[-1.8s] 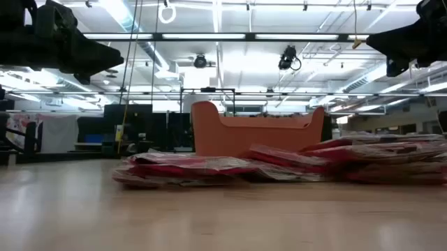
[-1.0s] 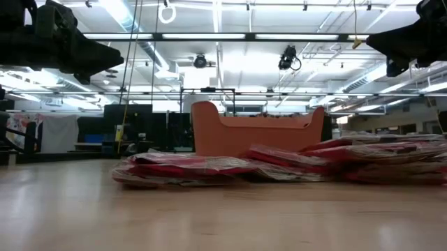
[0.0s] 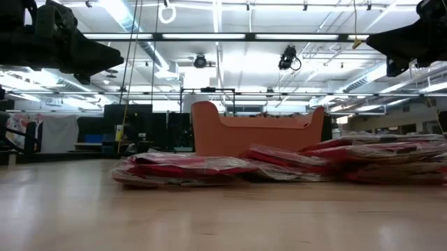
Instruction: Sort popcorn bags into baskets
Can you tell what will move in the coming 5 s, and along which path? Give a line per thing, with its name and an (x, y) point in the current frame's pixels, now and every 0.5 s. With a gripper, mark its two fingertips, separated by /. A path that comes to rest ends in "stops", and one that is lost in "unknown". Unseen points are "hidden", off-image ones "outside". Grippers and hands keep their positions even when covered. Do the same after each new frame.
red popcorn bag: (196, 165) (196, 165) (196, 165) (196, 165) (196, 165) (196, 165) (196, 165) (196, 164) (200, 157) (223, 98) (243, 56)
robot's left gripper: (124, 61)/(122, 55) (124, 61)/(122, 55) (119, 40)/(114, 30) (123, 46)/(114, 34) (134, 88)/(117, 77) (150, 107)/(133, 108) (155, 135)/(130, 150) (163, 140)/(138, 163) (165, 155)/(153, 168) (170, 112)/(169, 112) (220, 50)/(220, 49)
robot's right gripper: (368, 40)/(366, 42) (366, 40)/(365, 41) (362, 13)/(362, 15) (359, 11)/(358, 12) (339, 43)/(338, 46) (326, 46)/(324, 52) (320, 37)/(316, 45) (311, 36)/(307, 44) (310, 34)/(307, 42) (310, 34)/(307, 43) (311, 29)/(308, 38)

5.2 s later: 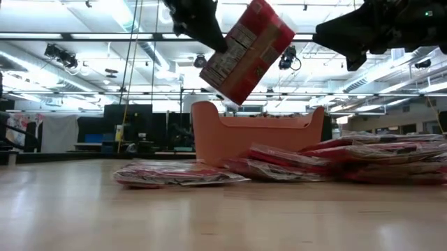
red popcorn bag: (247, 53) (244, 94) hidden hidden hidden hidden hidden hidden hidden hidden hidden
red popcorn bag: (291, 159) (291, 159) (291, 159) (291, 159) (291, 159) (289, 142) (283, 107) (273, 87) (258, 89) (243, 91) hidden
robot's left gripper: (226, 53)/(226, 53) (230, 98)/(230, 98) (228, 115)/(233, 115) (261, 97)/(256, 102) (256, 143)/(242, 160) (258, 153)/(248, 166) (251, 135)/(251, 136) (249, 70)/(249, 70) (253, 65)/(253, 64) (236, 86)/(236, 86) (241, 104)/(245, 104)

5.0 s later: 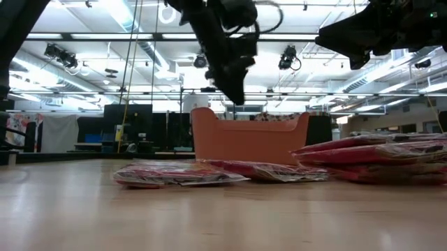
red popcorn bag: (267, 171) (267, 171) (267, 171) (268, 170) (273, 152) (267, 85) (248, 95) hidden hidden hidden hidden
red popcorn bag: (177, 175) (177, 175) (177, 175) (179, 175) (185, 176) (185, 175) (185, 175) (185, 175) (185, 175) (185, 175) (197, 168)
robot's left gripper: (241, 104)/(245, 104) (233, 125)/(223, 128) (238, 137)/(219, 158) (234, 158)/(221, 172) (227, 164)/(226, 166) (238, 75)/(238, 75) (225, 102)/(225, 102) (231, 112)/(234, 114) (201, 128)/(187, 134) (149, 148)/(116, 172) (147, 162)/(132, 176)

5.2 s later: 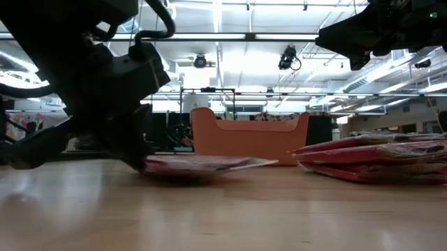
red popcorn bag: (203, 165) (220, 118) (236, 87) (244, 116) hidden hidden hidden hidden hidden hidden hidden
red popcorn bag: (355, 145) (355, 145) (355, 145) (355, 145) (355, 145) (355, 145) (327, 142) (263, 163) (249, 167) (247, 166) (246, 164)
red popcorn bag: (373, 154) (373, 154) (373, 154) (373, 154) (373, 154) (373, 154) (363, 155) (352, 164) (349, 166) (344, 167) (337, 169)
robot's left gripper: (145, 167)/(143, 170) (196, 84)/(196, 84) (208, 97)/(208, 97) (218, 119)/(220, 121) (251, 96)/(249, 102) (285, 120)/(280, 135) (285, 130)/(279, 148) (266, 144)/(254, 162) (268, 139)/(277, 150) (260, 163)/(269, 178) (226, 173)/(226, 175)
robot's right gripper: (317, 35)/(314, 42) (317, 35)/(314, 42) (317, 34)/(314, 41) (318, 39)/(315, 46) (340, 92)/(340, 94) (393, 123)/(388, 123) (366, 156)/(360, 152) (378, 137)/(372, 135) (353, 126)/(351, 124) (350, 124)/(347, 123) (354, 120)/(350, 120)

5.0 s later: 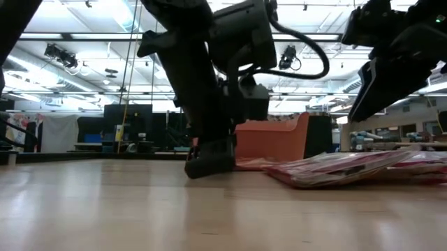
red popcorn bag: (246, 164) (242, 144) (258, 75) hidden hidden hidden hidden hidden hidden hidden hidden
red popcorn bag: (337, 169) (335, 170) (335, 170) (335, 170) (335, 170) (321, 171) (298, 172) (275, 173) (261, 170) (254, 164) (246, 100)
red popcorn bag: (390, 164) (390, 164) (390, 164) (390, 164) (390, 164) (380, 164) (363, 163) (346, 163) (339, 163) stops
robot's left gripper: (226, 173)/(226, 175) (228, 123)/(228, 123) (242, 56)/(242, 56) (234, 95)/(234, 95) (254, 95)/(251, 101) (263, 130)/(256, 139) (201, 138)/(189, 145) (199, 143)/(183, 152) (214, 163)/(197, 178) (206, 172)/(205, 173) (222, 89)/(222, 89)
robot's right gripper: (354, 120)/(350, 120) (350, 117)/(347, 116) (349, 116)/(346, 115) (349, 115)/(346, 115) (355, 118)/(350, 118) (383, 142)/(374, 142) (349, 165)/(341, 163) (298, 151)/(295, 150) (324, 98)/(320, 99) (339, 96)/(334, 98) (353, 74)/(349, 77)

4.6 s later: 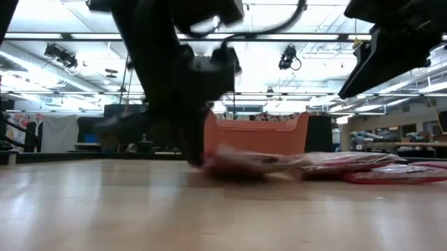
red popcorn bag: (253, 163) (244, 84) (244, 111) (244, 128) stops
red popcorn bag: (339, 163) (339, 163) (339, 163) (339, 163) (339, 163) (335, 164) (292, 168) (237, 172) (237, 172) (240, 172) (255, 168)
red popcorn bag: (396, 174) (396, 174) (396, 174) (396, 174) (396, 174) (397, 174) (380, 175) (353, 178) (353, 178) (356, 178) (358, 178)
robot's left gripper: (201, 161)/(200, 162) (221, 91)/(221, 91) (219, 106)/(220, 107) (226, 102)/(229, 105) (247, 102)/(245, 104) (252, 113)/(247, 121) (235, 125)/(225, 134) (205, 141)/(187, 150) (200, 159)/(178, 174) (208, 161)/(190, 176) (204, 170)/(204, 171)
robot's right gripper: (345, 96)/(341, 97) (354, 74)/(350, 78) (352, 75)/(348, 78) (378, 100)/(370, 102) (402, 124)/(388, 123) (378, 166)/(368, 158) (318, 171)/(313, 164) (311, 144)/(303, 140) (325, 156)/(317, 153) (314, 147)/(307, 145) (319, 150)/(311, 148)

